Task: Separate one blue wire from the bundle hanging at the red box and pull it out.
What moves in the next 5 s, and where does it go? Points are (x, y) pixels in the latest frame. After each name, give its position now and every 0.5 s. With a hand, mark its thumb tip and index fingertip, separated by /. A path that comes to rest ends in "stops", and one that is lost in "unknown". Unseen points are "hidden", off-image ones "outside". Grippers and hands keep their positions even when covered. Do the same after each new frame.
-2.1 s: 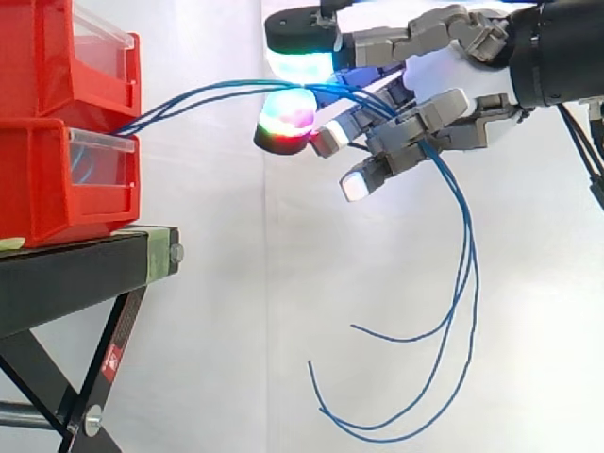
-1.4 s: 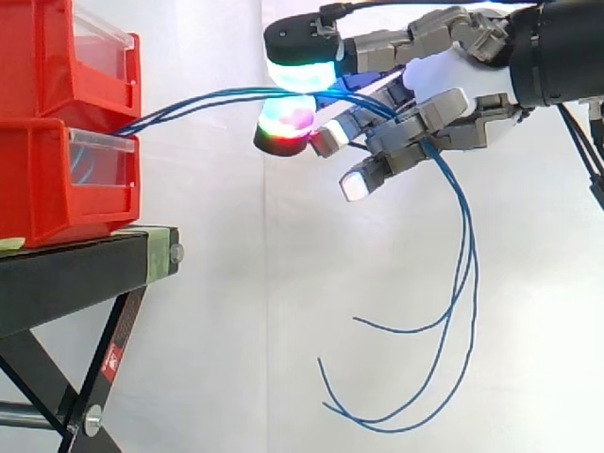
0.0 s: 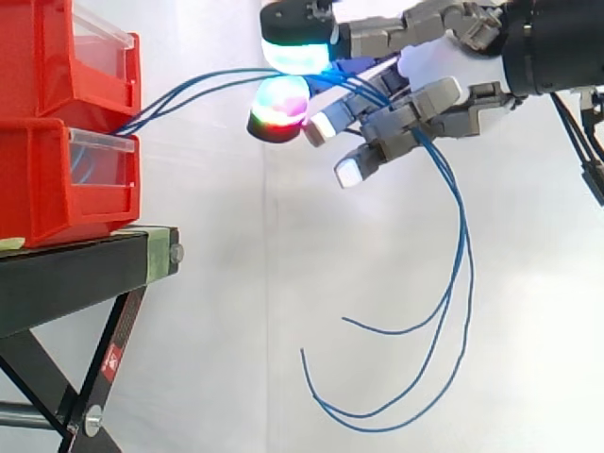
bundle of blue wires: (420, 137) (417, 125) (415, 121) (415, 120) (415, 120) (414, 118) (415, 120) (418, 121) (420, 121) (420, 123) (422, 126)
five-fingered robot hand: (288, 65)/(281, 87) (285, 58)/(277, 77) (284, 57)/(276, 73) (285, 60)/(277, 74) (285, 62)/(277, 76) (287, 61)/(278, 75) (284, 45)/(280, 76) (286, 58)/(282, 80) (285, 61)/(281, 83) (287, 72)/(281, 90) (290, 82)/(280, 93)

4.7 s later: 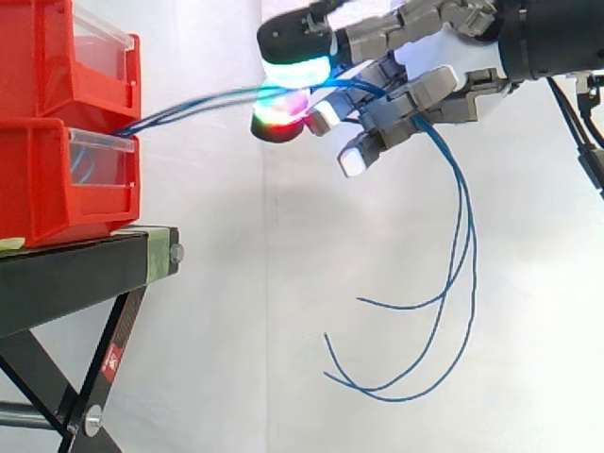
bundle of blue wires: (421, 124) (423, 127) (439, 148) (444, 147) (450, 145) (449, 136) (443, 122) (437, 108) stops
five-fingered robot hand: (289, 79)/(281, 93) (292, 83)/(279, 93) (302, 91)/(293, 113) (309, 98)/(304, 118) (316, 106)/(314, 123) (316, 101)/(315, 117) (311, 89)/(311, 104) (306, 76)/(306, 91) (306, 76)/(303, 89) (300, 60)/(301, 83) (297, 51)/(300, 81)

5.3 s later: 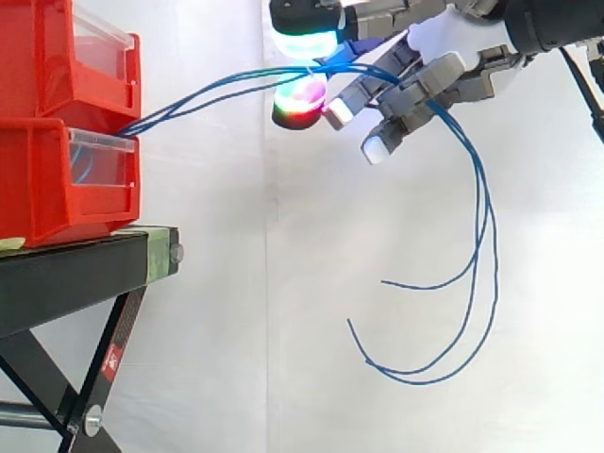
bundle of blue wires: (434, 106) (439, 111) (442, 115) (443, 116) (443, 116) (443, 115) (442, 116) (442, 117) (444, 118) stops
five-fingered robot hand: (297, 51)/(301, 81) (306, 70)/(306, 86) (309, 76)/(310, 93) (309, 78)/(309, 94) (309, 80)/(309, 95) (310, 83)/(309, 96) (310, 80)/(307, 94) (310, 77)/(306, 93) (311, 77)/(307, 93) (313, 81)/(308, 96) (314, 85)/(306, 95)

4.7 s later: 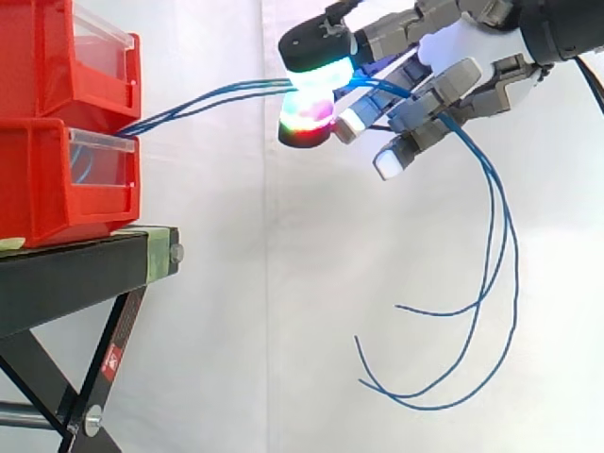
five-fingered robot hand: (313, 82)/(308, 96) (315, 86)/(305, 94) (315, 87)/(302, 92) (310, 74)/(302, 91) (308, 68)/(302, 91) (310, 74)/(302, 92) (310, 76)/(301, 93) (315, 84)/(302, 96) (327, 98)/(313, 100) (312, 76)/(316, 92) (309, 70)/(313, 86)

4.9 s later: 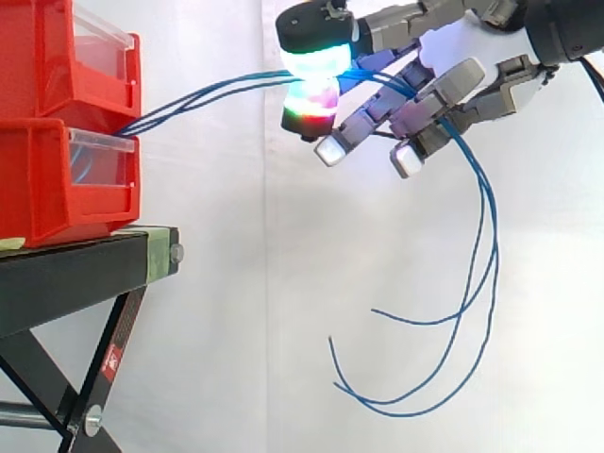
five-fingered robot hand: (310, 70)/(313, 87) (309, 69)/(311, 85) (309, 68)/(309, 83) (319, 85)/(308, 84) (314, 73)/(308, 85) (305, 58)/(306, 86) (305, 49)/(304, 88) (310, 62)/(302, 89) (313, 74)/(301, 89) (311, 71)/(302, 89) (310, 66)/(301, 88)

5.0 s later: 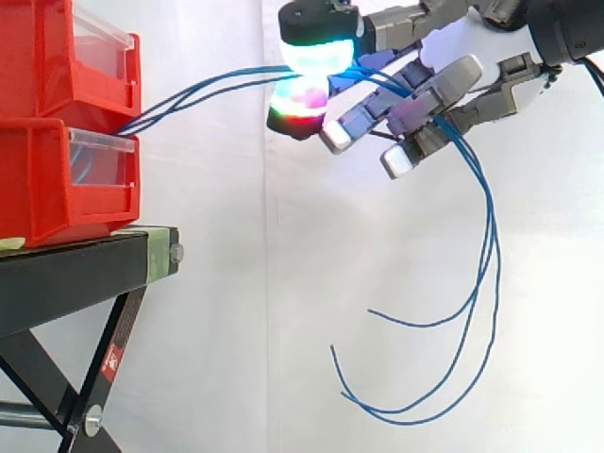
five-fingered robot hand: (310, 66)/(301, 88) (310, 69)/(301, 88) (310, 73)/(301, 89) (311, 73)/(300, 88) (311, 73)/(299, 87) (327, 98)/(297, 85) (327, 99)/(298, 85) (314, 70)/(301, 82) (309, 54)/(303, 79) (309, 40)/(303, 74) (311, 34)/(307, 78)

